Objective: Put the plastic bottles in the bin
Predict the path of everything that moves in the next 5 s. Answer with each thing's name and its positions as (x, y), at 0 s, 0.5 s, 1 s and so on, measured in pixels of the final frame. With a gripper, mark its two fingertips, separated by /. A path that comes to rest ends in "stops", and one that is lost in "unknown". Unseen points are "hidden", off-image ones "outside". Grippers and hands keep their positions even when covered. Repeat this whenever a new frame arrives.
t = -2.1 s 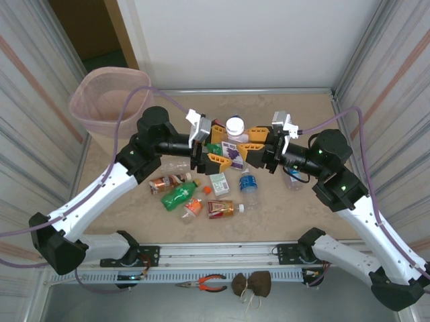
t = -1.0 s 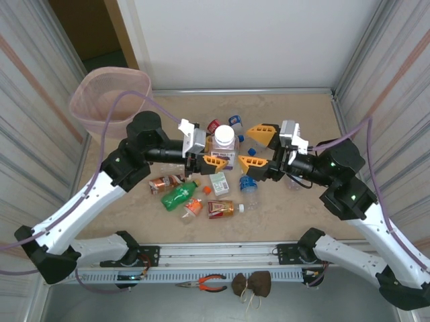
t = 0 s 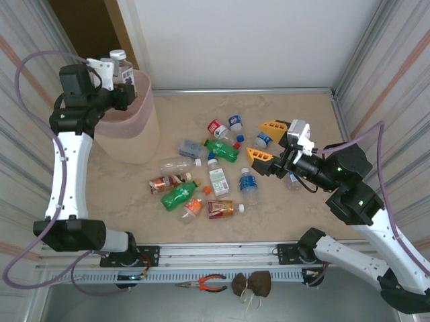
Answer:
grape juice bottle with white cap: (124, 77) (110, 89) hidden hidden hidden hidden hidden hidden hidden hidden hidden
robot's left gripper: (123, 87)/(132, 88) (102, 99)/(112, 100) (102, 112)/(112, 114) (108, 119)/(123, 124) (112, 109)/(130, 114) (114, 98)/(133, 101) (117, 95)/(134, 98) (118, 91)/(135, 96) (113, 90)/(130, 95) stops
robot's right gripper: (248, 147)/(260, 127) (247, 148)/(259, 128) (241, 147)/(253, 128) (243, 146)/(255, 127) (240, 142)/(254, 125) (246, 130)/(263, 120) (274, 130)/(291, 128) (276, 150)/(289, 149) (277, 155)/(288, 153) (279, 161)/(286, 159) (281, 158)/(288, 157)

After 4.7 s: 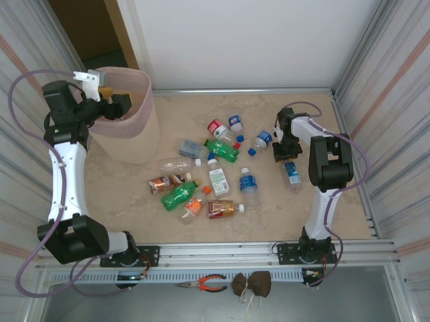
clear water bottle with blue cap: (291, 173) (284, 162) (277, 151) (264, 145) (248, 144) (245, 143) (245, 142) (227, 131) (183, 105) (139, 79) (117, 80)
robot's left gripper: (113, 90)/(130, 95) (118, 89)/(133, 94) (149, 92)/(161, 102) (194, 106)/(200, 124) (235, 119)/(236, 141) (251, 134)/(248, 157) (253, 142)/(250, 159) (251, 141)/(250, 157) (216, 109)/(222, 123) (138, 76)/(151, 79) (109, 84)/(118, 75)
robot's right gripper: (280, 161)/(286, 159) (283, 152)/(289, 151) (274, 129)/(281, 128) (260, 118)/(265, 114) (243, 127)/(246, 120) (239, 127)/(243, 118) (245, 126)/(248, 117) (243, 130)/(253, 112) (255, 133)/(270, 112) stops

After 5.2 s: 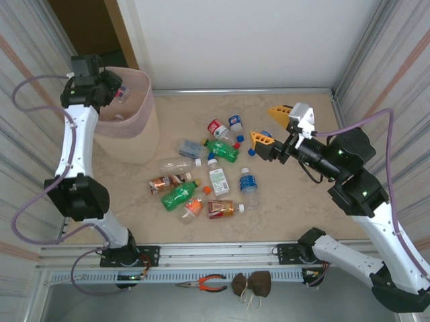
clear water bottle with blue cap: (115, 87) (129, 105) hidden hidden (128, 113) hidden hidden (128, 113) (128, 113) (128, 113) hidden
blue-label bottle with white cap: (249, 188) (249, 188) (249, 188) (249, 188) (249, 188) (249, 188) (249, 188) (249, 188) (251, 188) (252, 187) (252, 176)
robot's left gripper: (110, 91)/(116, 81) (129, 109)/(132, 97) (133, 113)/(134, 94) (130, 105)/(131, 86) (117, 91)/(122, 73) (115, 96)/(129, 87) (127, 110)/(142, 110) (130, 116)/(145, 118) (133, 116)/(146, 118) (134, 114)/(146, 116) (153, 113)/(164, 119)
robot's right gripper: (253, 131)/(269, 112) (260, 134)/(277, 115) (263, 135)/(280, 116) (256, 134)/(272, 117) (247, 136)/(264, 127) (244, 148)/(259, 147) (245, 162)/(257, 163) (241, 167)/(251, 168) (242, 171)/(250, 171) (243, 171)/(250, 171) (244, 154)/(250, 154)

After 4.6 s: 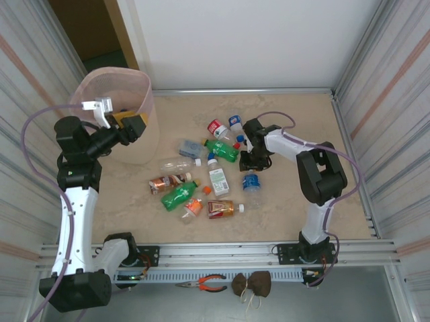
blue-label bottle with white cap: (252, 187) (252, 174) (252, 160) (251, 148) (246, 142) (246, 140) (245, 138) (232, 125) (219, 111) (178, 99) (129, 86)
robot's left gripper: (134, 113)/(146, 116) (159, 114)/(169, 121) (187, 115)/(196, 127) (213, 121)/(218, 140) (237, 134)/(240, 155) (247, 141)/(248, 160) (249, 144)/(249, 160) (248, 144)/(248, 159) (224, 123)/(229, 137) (157, 92)/(170, 97) (108, 91)/(121, 84)
robot's right gripper: (244, 170)/(250, 170) (245, 150)/(251, 150) (249, 130)/(255, 128) (249, 122)/(254, 118) (247, 116)/(252, 111) (249, 114)/(253, 109) (250, 115)/(255, 110) (249, 121)/(261, 109) (262, 123)/(276, 109) (258, 122)/(272, 109) (257, 123)/(272, 110)

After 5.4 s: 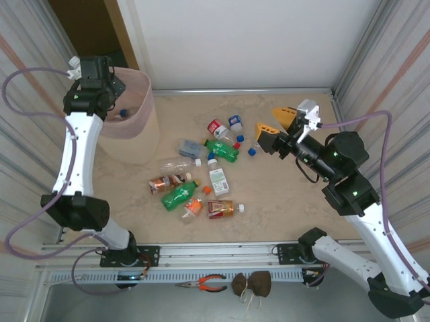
blue-label bottle with white cap: (91, 76) hidden hidden hidden hidden hidden (120, 117) (120, 117) hidden hidden hidden
robot's left gripper: (104, 95)/(114, 84) (115, 110)/(121, 98) (128, 118)/(131, 105) (130, 123)/(132, 106) (131, 120)/(133, 102) (126, 111)/(127, 90) (121, 98)/(127, 80) (118, 95)/(133, 86) (127, 103)/(143, 101) (129, 107)/(145, 106) (130, 108)/(145, 107)
robot's right gripper: (259, 123)/(273, 111) (263, 127)/(279, 114) (267, 129)/(283, 115) (268, 129)/(285, 116) (267, 129)/(284, 116) (262, 130)/(279, 117) (244, 136)/(258, 127) (230, 144)/(243, 141) (215, 156)/(228, 153) (206, 166)/(223, 161) (206, 173)/(223, 167)

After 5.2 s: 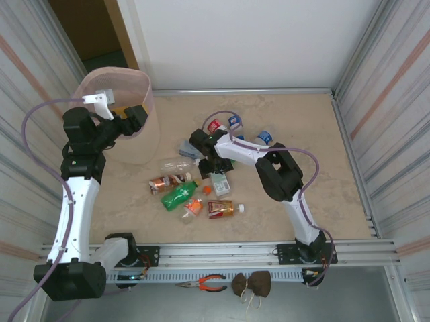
clear bottle with white and green label: (218, 180) (220, 178) (227, 173) (244, 154) (258, 135) (261, 131) (265, 127) stops
robot's left gripper: (130, 108)/(145, 107) (130, 108)/(146, 107) (140, 107)/(153, 106) (170, 102)/(184, 107) (203, 111)/(215, 123) (233, 124)/(243, 138) (250, 126)/(259, 141) (261, 126)/(267, 139) (263, 128)/(267, 137) stops
robot's right gripper: (208, 175)/(224, 170) (210, 174)/(224, 169) (217, 168)/(231, 163) (234, 143)/(250, 142) (252, 122)/(268, 125) (259, 115)/(274, 120) (263, 113)/(277, 118) (262, 114)/(276, 118) (263, 113)/(277, 118) (263, 113)/(279, 118) (272, 113)/(289, 119)

